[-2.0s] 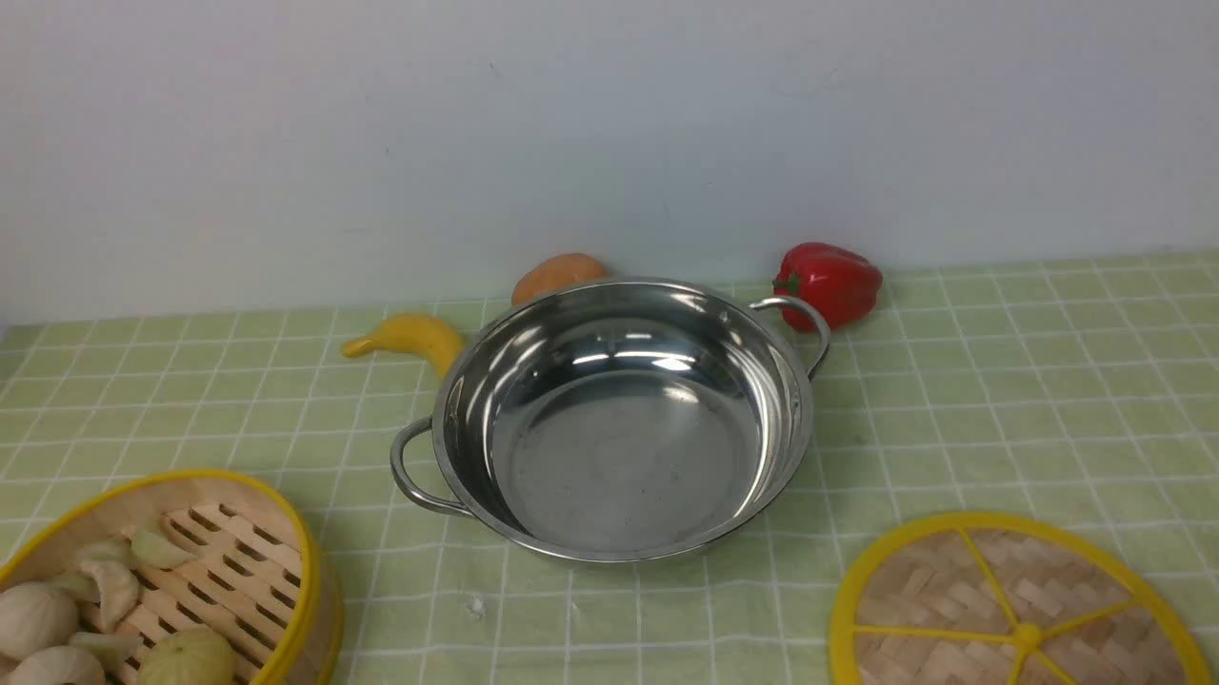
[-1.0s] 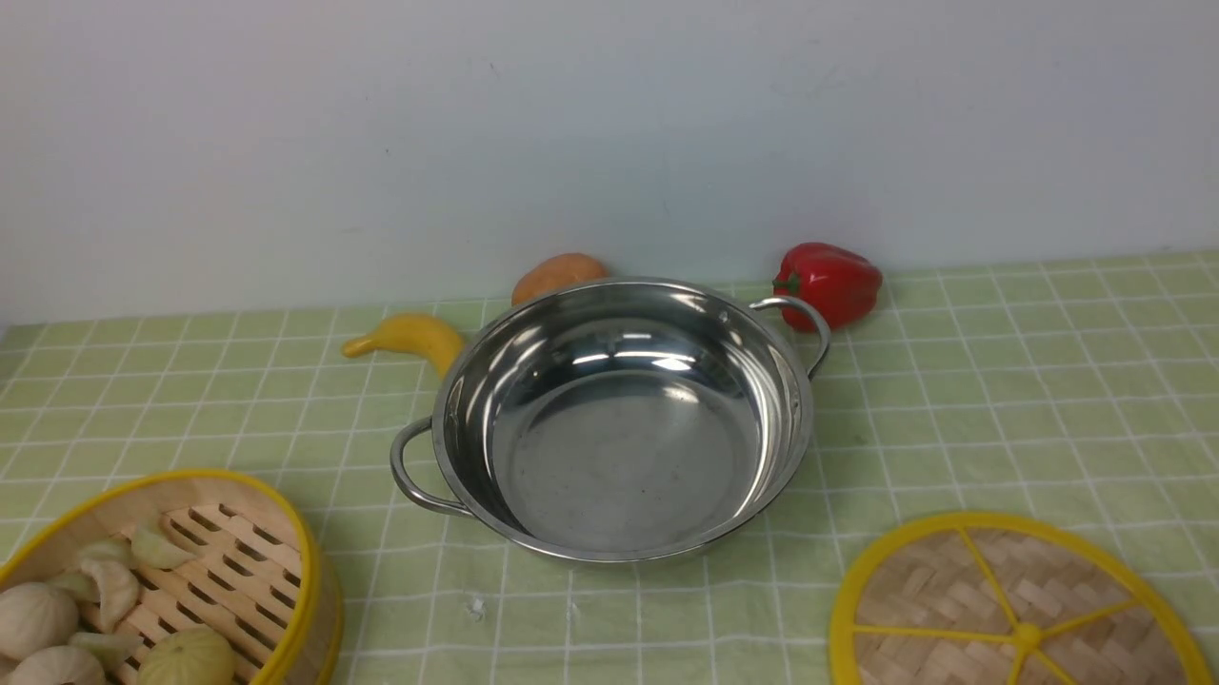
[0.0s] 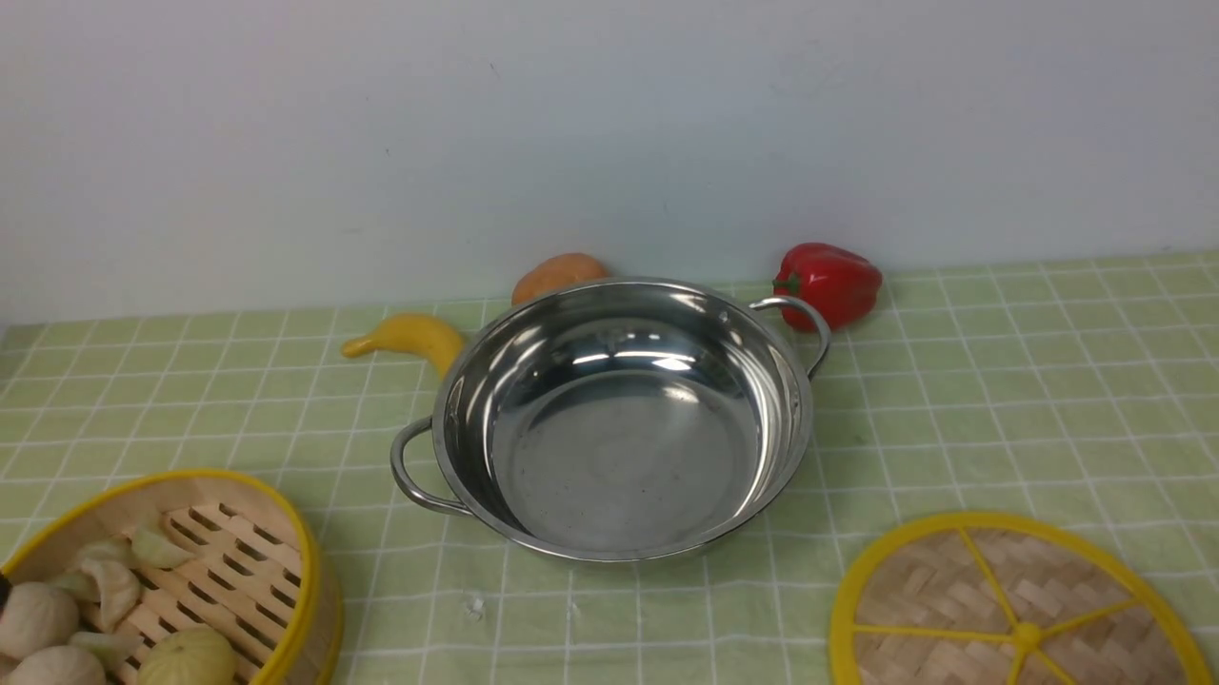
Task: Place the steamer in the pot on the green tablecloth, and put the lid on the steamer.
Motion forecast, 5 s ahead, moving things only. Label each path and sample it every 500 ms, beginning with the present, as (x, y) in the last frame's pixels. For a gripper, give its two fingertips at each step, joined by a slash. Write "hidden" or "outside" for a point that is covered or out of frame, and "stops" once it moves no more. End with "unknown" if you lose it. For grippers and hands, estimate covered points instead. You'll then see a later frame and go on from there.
bamboo steamer with dumplings: (152, 616) (152, 616) (152, 616) (152, 616) (149, 613) (193, 541) (313, 373) (447, 259) (599, 357) (612, 411) (620, 419)
robot's left gripper: outside (102, 605)/(153, 616) (221, 616)/(279, 623) (269, 622)/(323, 636) (285, 652)/(319, 661) (288, 663)/(295, 665) (228, 416)/(236, 420) (524, 385)/(527, 393) (616, 479)/(617, 487) (628, 527)/(630, 535) (619, 467)/(637, 543)

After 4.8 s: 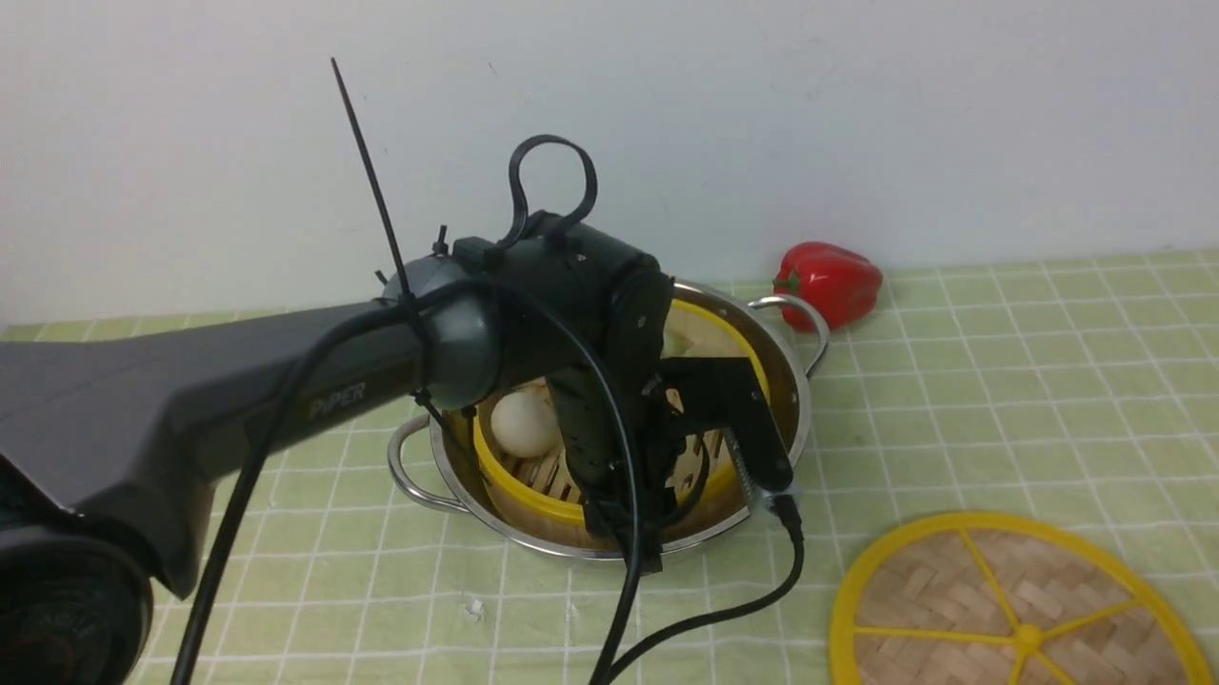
robot's left gripper: (630, 495)/(640, 541) (619, 314)/(656, 391) outside outside (182, 164)/(187, 166) outside outside outside stops

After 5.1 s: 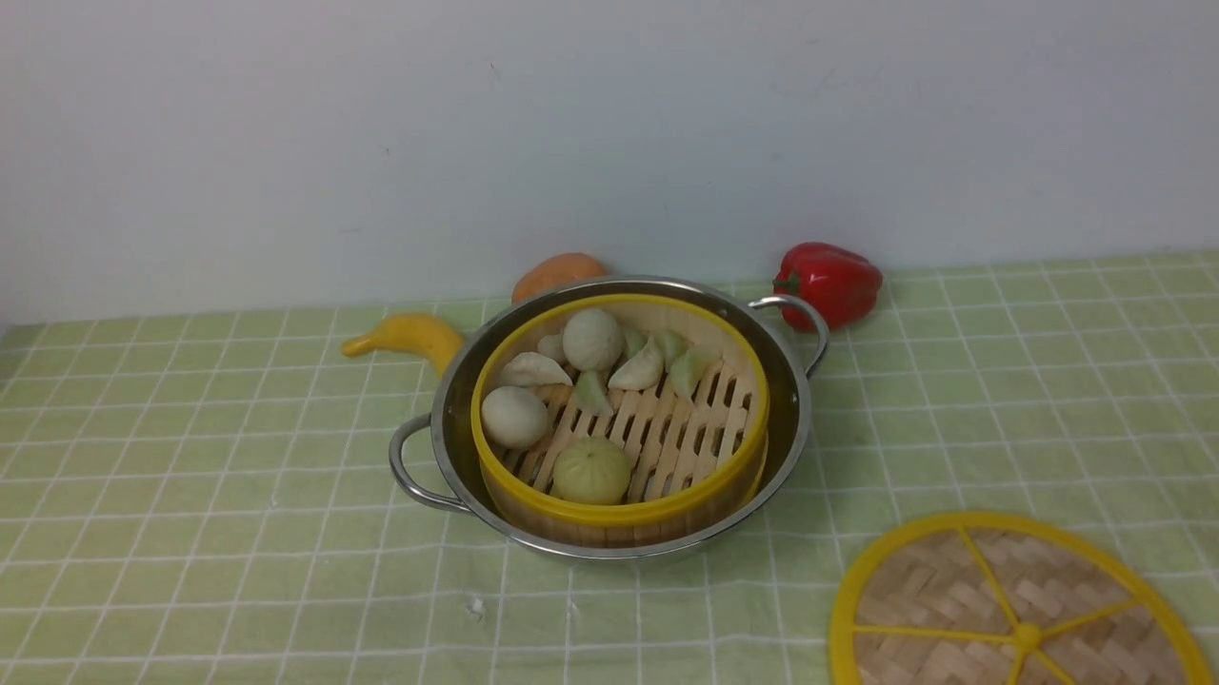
yellow-rimmed woven lid: (1025, 643) (1025, 643) (1025, 643) (1025, 643) (1025, 643) (940, 432) (752, 342) (639, 351) (636, 374) (637, 379) (613, 351)
robot's right gripper: outside (1190, 505)/outside (1048, 599)/(1082, 582) (1022, 614)/(1056, 598) (1019, 650)/(1041, 641) (1036, 454)/(1063, 449) (750, 323)/(766, 308) (656, 338)/(670, 322) (646, 344)/(659, 328) (645, 360)/(658, 344) (623, 337)/(636, 320)

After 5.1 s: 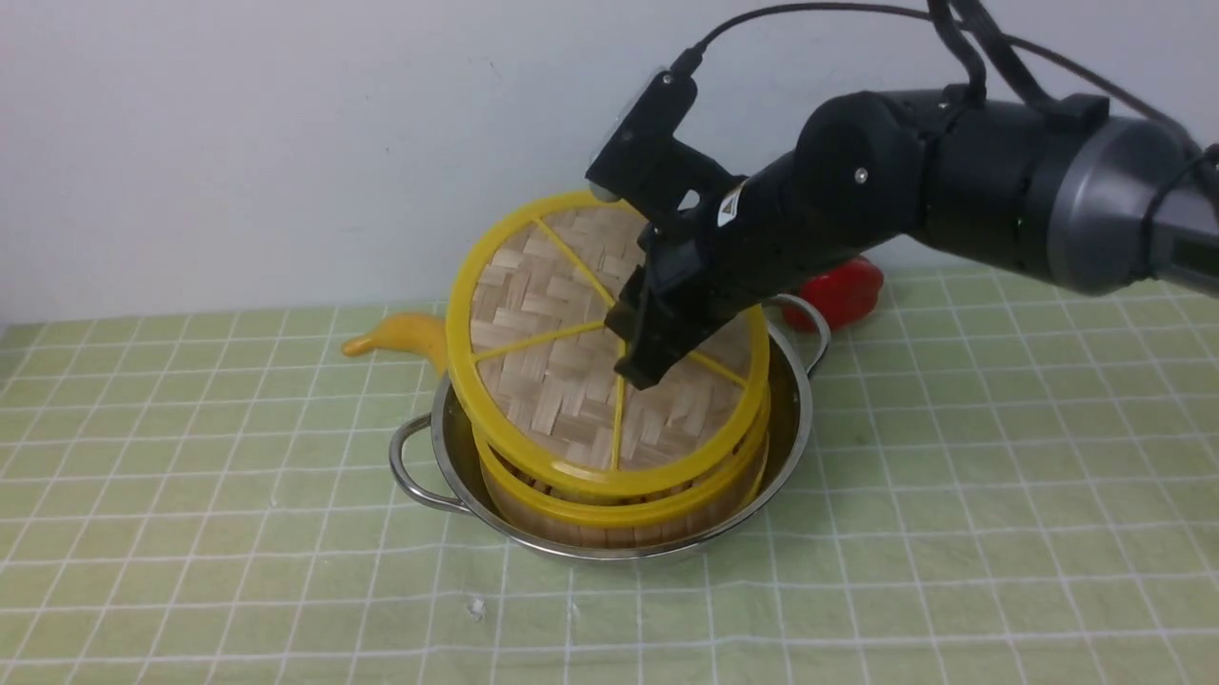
yellow-rimmed woven lid: (608, 344) (609, 329) (626, 364) (623, 367) (619, 379) (621, 386) (616, 381) stops
steel two-handled pot: (621, 419) (621, 419) (621, 419) (621, 419) (621, 413) (619, 411) (615, 401) stops
robot's right gripper: (620, 326)/(633, 309) (624, 309)/(638, 292) (636, 347)/(648, 330) (630, 340)/(642, 323) (619, 340)/(630, 323) (617, 350)/(628, 332) (613, 347)/(623, 330) (609, 339)/(619, 321) (608, 338)/(617, 321) (602, 260)/(639, 203) (683, 62)/(683, 62)

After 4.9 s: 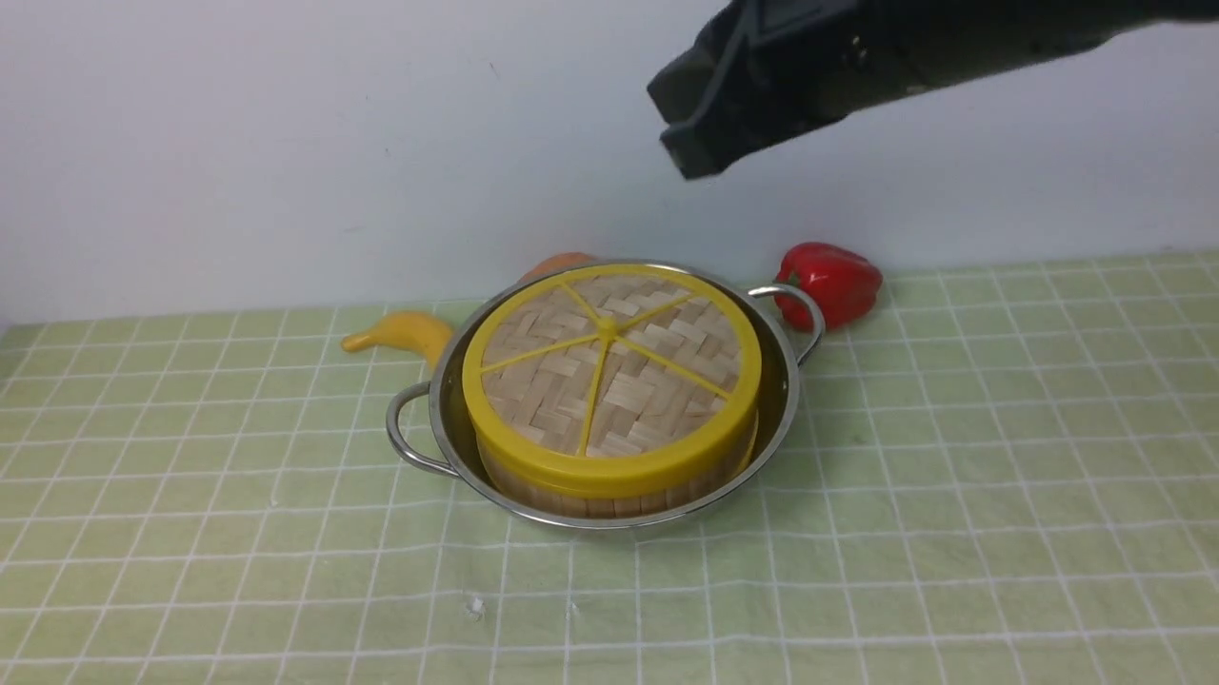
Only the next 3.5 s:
robot's right gripper: (673, 97)/(674, 96) (679, 68)/(682, 68) outside outside outside outside stops

